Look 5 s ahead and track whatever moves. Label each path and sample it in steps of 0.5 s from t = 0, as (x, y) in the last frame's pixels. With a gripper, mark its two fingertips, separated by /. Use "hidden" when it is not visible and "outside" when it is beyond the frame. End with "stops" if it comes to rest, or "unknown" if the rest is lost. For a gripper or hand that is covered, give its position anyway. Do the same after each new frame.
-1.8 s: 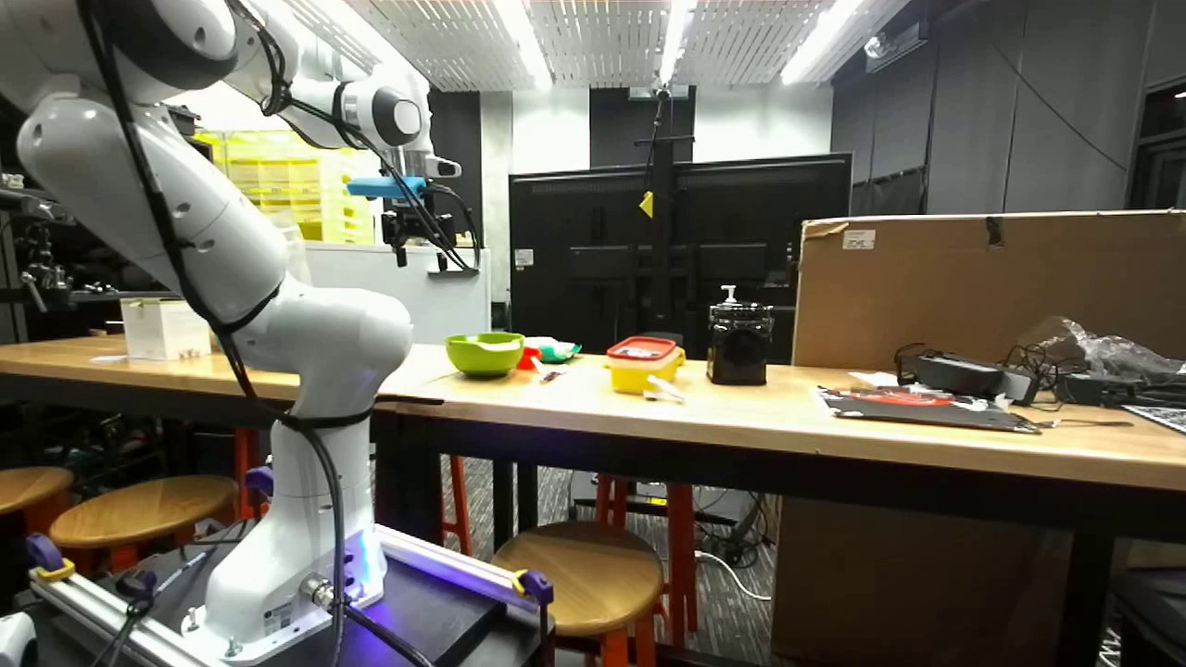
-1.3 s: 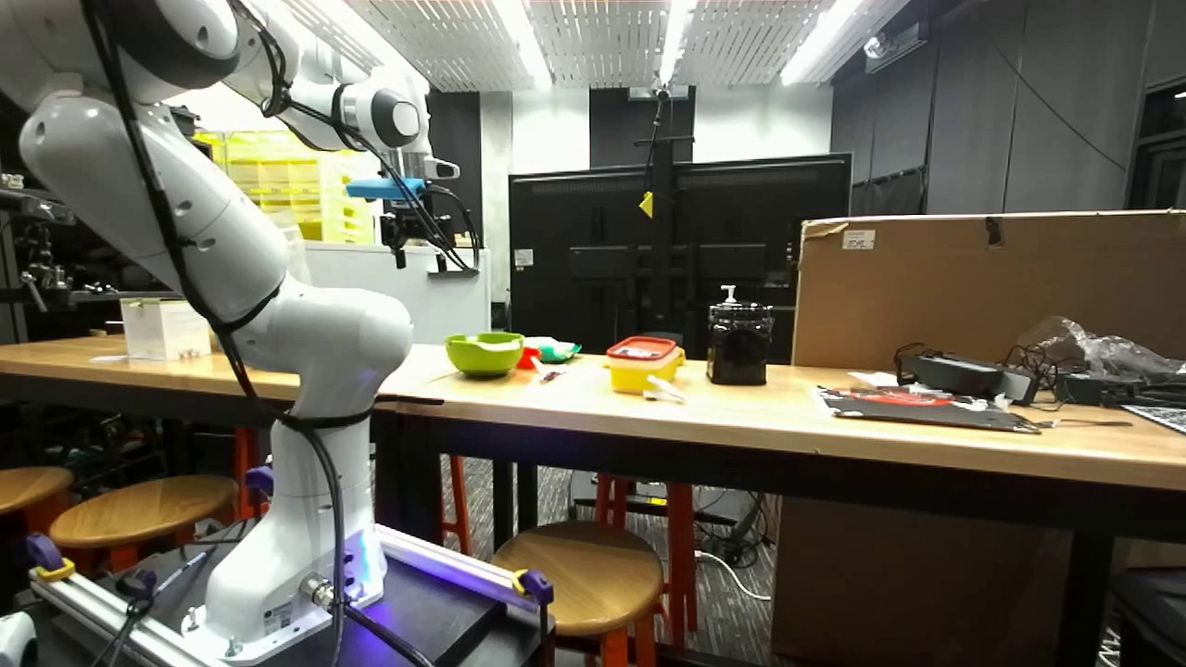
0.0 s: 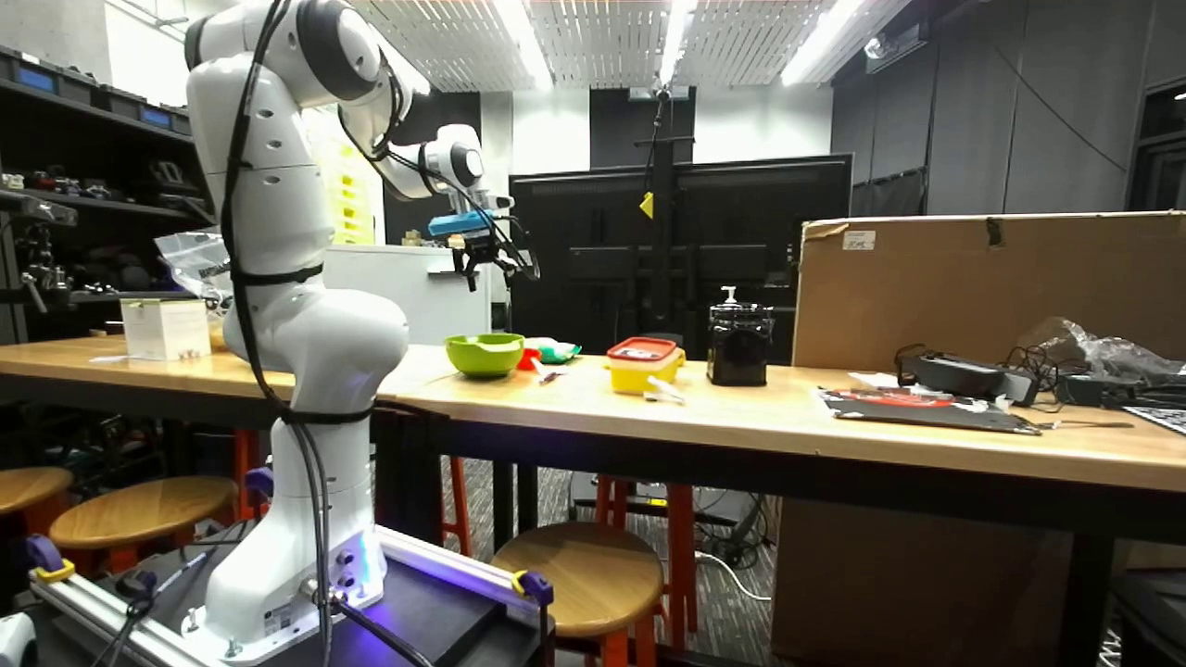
gripper: (511, 287)/(478, 290) (550, 298)/(518, 303) (586, 300)/(554, 309) (593, 303)/(560, 313) (611, 307)/(579, 324) (611, 322)/(581, 338) (616, 329)/(588, 347) (618, 329)/(589, 348) (627, 324)/(599, 345) (632, 327)/(605, 349) (648, 330)/(622, 353)

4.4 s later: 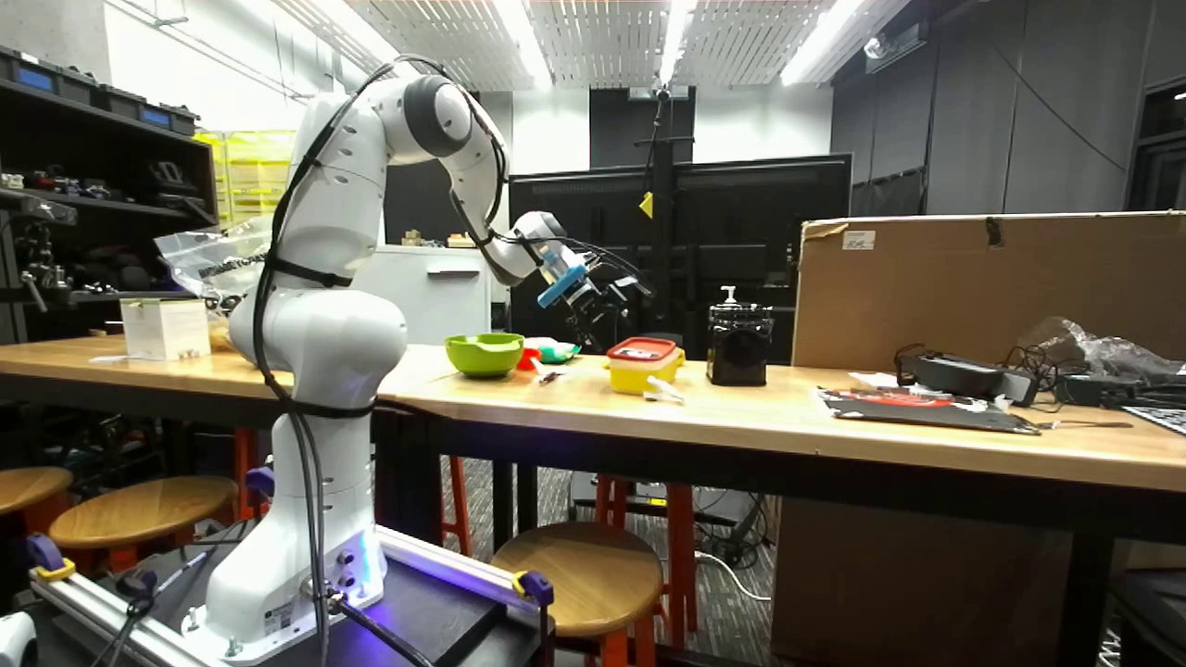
red container lid: (641, 350) (641, 350) (641, 350) (641, 350) (641, 350) (646, 350) (657, 346) (661, 340) (659, 332) (641, 318) (609, 311)
yellow plastic container: (643, 372) (643, 372) (643, 372) (643, 372) (643, 372) (646, 372) (661, 371) (667, 370) stops
gripper: (630, 326)/(603, 348) (645, 330)/(619, 353) (654, 334)/(628, 357) (658, 327)/(632, 351) (660, 319)/(635, 343) (659, 325)/(641, 342) (653, 333)/(649, 337) (654, 324)/(650, 328) (644, 304)/(641, 308) (625, 288)/(621, 292) (592, 279)/(588, 284)

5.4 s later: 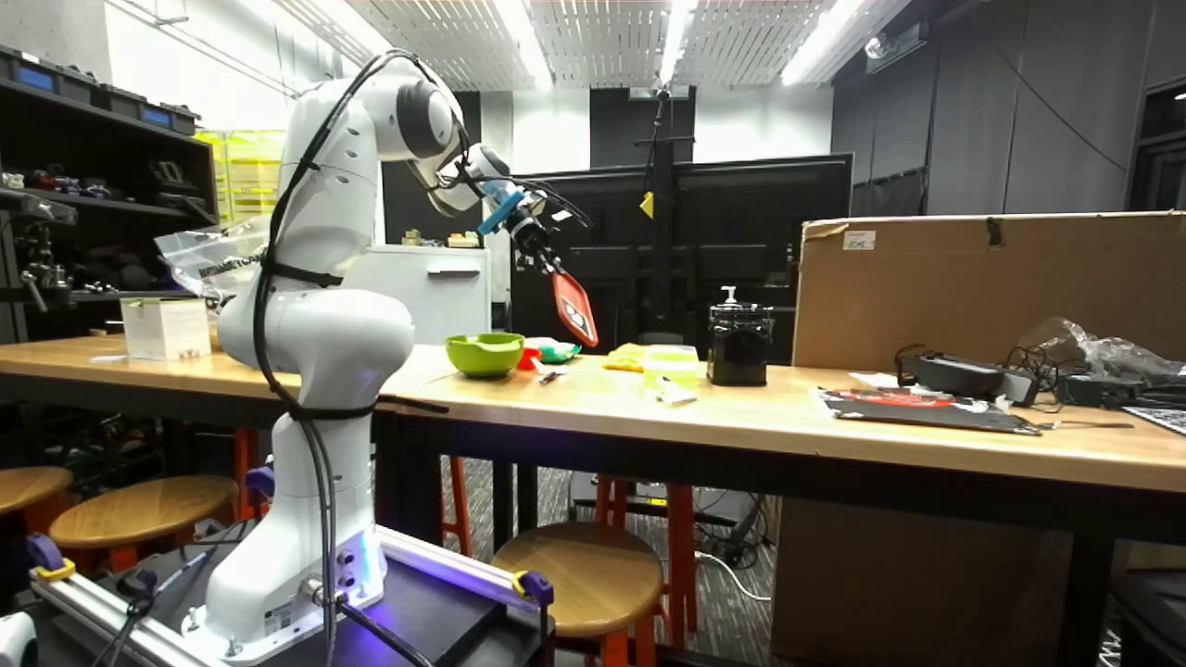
red container lid: (574, 309) (557, 304) (534, 297) (510, 289) (485, 280) (454, 282) (426, 289) (407, 292) (398, 309) (411, 357) (415, 369)
gripper: (562, 275)/(559, 278) (549, 263)/(545, 266) (532, 257)/(528, 260) (517, 245)/(512, 245) (503, 240)/(498, 238) (481, 253)/(476, 249) (459, 265)/(456, 261) (435, 264)/(431, 260) (423, 283)/(419, 279) (419, 298)/(416, 294) (425, 301)/(419, 296)

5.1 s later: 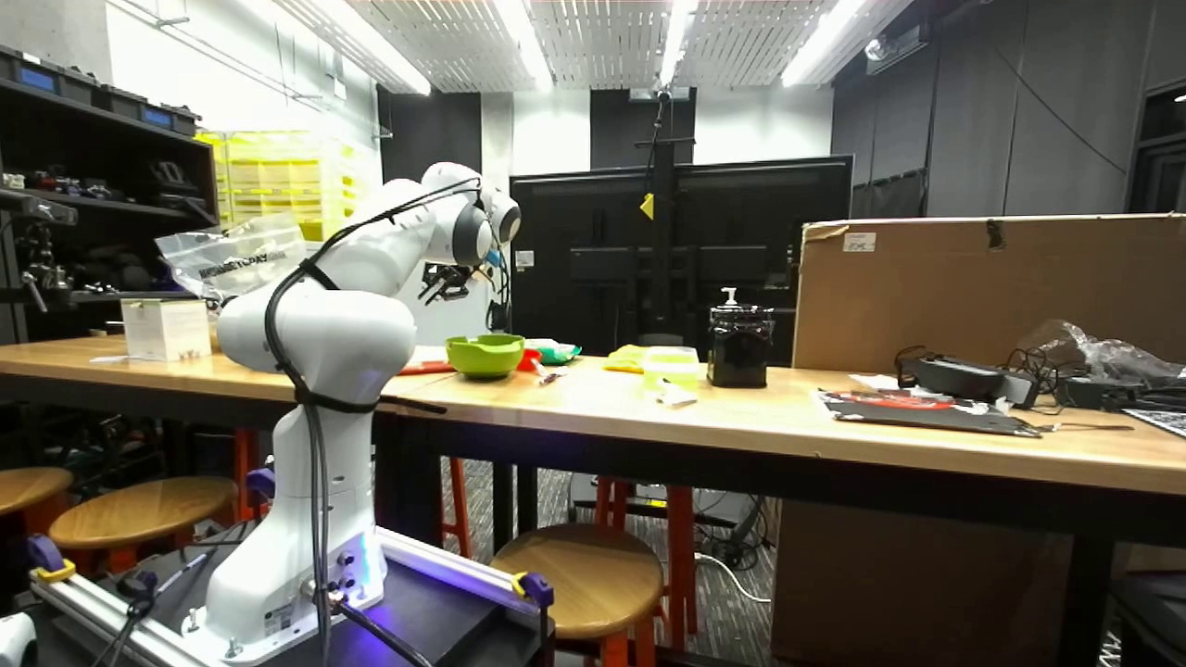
gripper: (427, 301)/(421, 295) (454, 301)/(432, 287) (496, 299)/(464, 288) (537, 290)/(505, 286) (563, 280)/(532, 279) (562, 281)/(531, 280) (571, 278)/(540, 278) (585, 273)/(555, 274) (594, 280)/(563, 280) stops

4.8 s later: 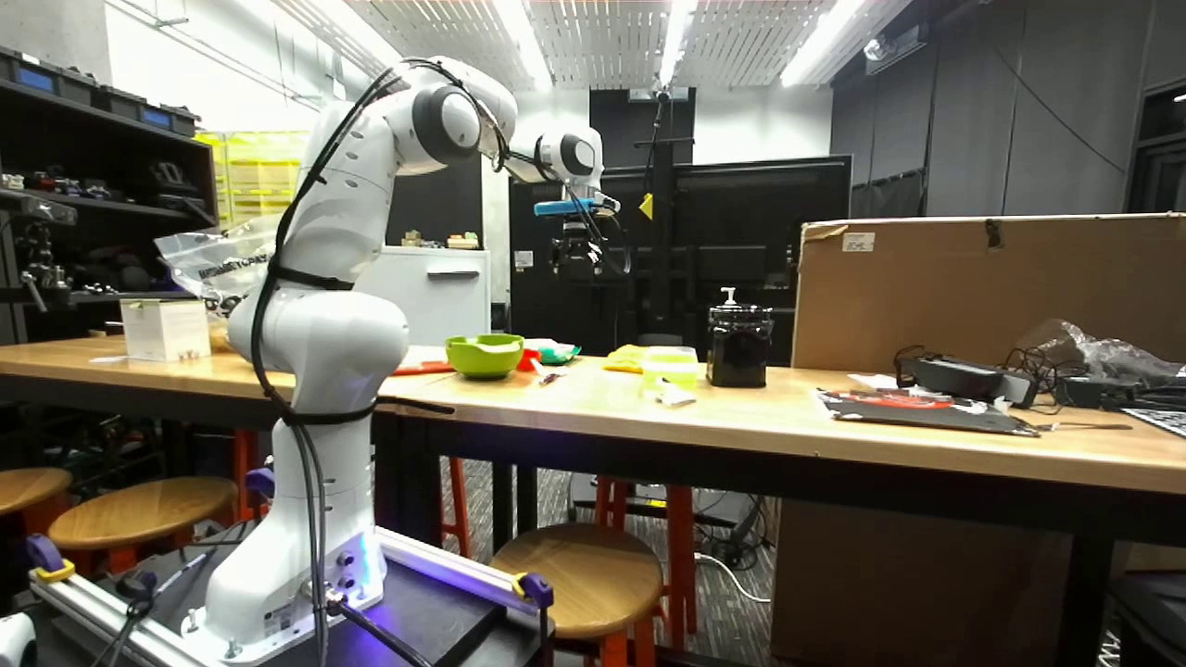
gripper: (593, 282)/(562, 282) (593, 282)/(562, 282) (583, 292)/(552, 291) (574, 311)/(545, 309) (575, 314)/(546, 312) (575, 314)/(546, 312) (580, 318)/(550, 315) (591, 319)/(561, 316) stops

